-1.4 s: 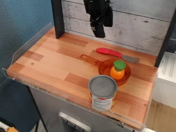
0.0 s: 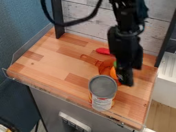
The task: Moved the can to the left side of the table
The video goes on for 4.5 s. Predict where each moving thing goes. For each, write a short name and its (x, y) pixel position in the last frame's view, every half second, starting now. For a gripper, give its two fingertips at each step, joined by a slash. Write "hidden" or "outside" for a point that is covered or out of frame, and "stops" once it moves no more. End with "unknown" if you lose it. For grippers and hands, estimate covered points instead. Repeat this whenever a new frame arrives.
tin can: (102, 93) (102, 93) (101, 92) (92, 88) (79, 81) (70, 70) (61, 59) (55, 53) (49, 50) (49, 50)
black robot gripper: (127, 86)/(129, 83) (124, 98)/(126, 95) (117, 105)/(120, 102) (102, 100)/(104, 97) (86, 90)/(89, 87) (77, 77)/(80, 74) (69, 65)/(72, 63) (63, 57)/(66, 54) (58, 52)/(60, 50) (64, 50)/(67, 48)

